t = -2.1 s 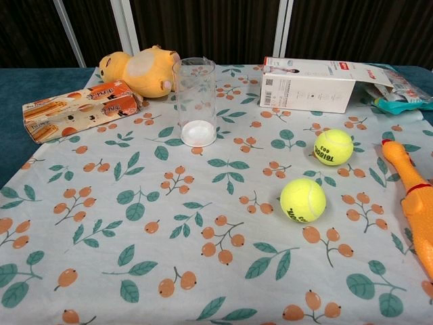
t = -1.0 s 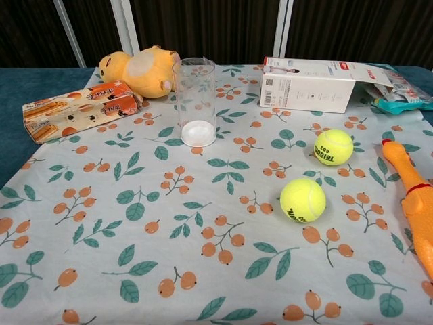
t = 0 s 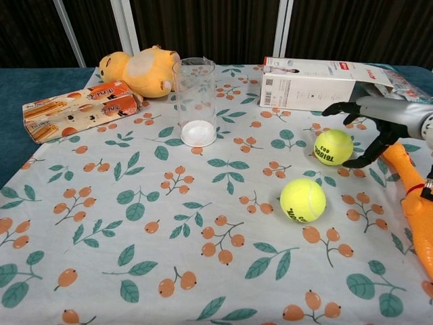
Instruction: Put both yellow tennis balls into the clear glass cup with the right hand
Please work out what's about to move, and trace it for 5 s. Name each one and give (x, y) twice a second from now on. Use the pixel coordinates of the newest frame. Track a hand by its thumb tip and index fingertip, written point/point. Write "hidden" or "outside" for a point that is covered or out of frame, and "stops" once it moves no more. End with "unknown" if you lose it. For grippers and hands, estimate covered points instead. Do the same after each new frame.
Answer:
yellow tennis ball: (334, 147) (334, 150) (336, 147) (311, 87) (269, 23) (212, 32) (199, 69) (197, 122) stops
black and silver robot hand: (344, 165)/(323, 114) (325, 165)/(309, 129) (322, 160)/(317, 138) (297, 100)/(293, 78) (253, 35)/(254, 14) (194, 42)/(198, 18) (183, 67)/(182, 37) (198, 70)/(190, 23) (251, 93)/(235, 34) (313, 173)/(287, 108) (315, 213)/(287, 149)

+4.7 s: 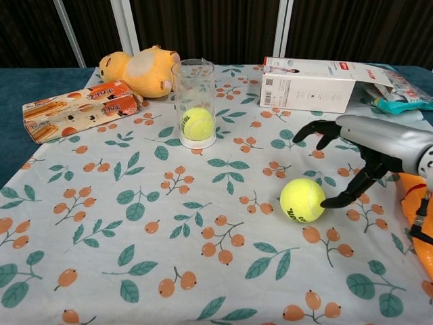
yellow tennis ball: (303, 200) (303, 200) (303, 200) (303, 194) (295, 159) (266, 84) (220, 30) (185, 44) (195, 74) (194, 96) (194, 96)
black and silver robot hand: (321, 204)/(294, 141) (310, 218)/(283, 155) (301, 228)/(276, 171) (296, 220)/(278, 179) (285, 180)/(274, 149) (254, 105)/(250, 73) (207, 51)/(210, 15) (173, 61)/(174, 25) (186, 73)/(181, 41) (223, 54)/(215, 11) (273, 36)/(262, 0)

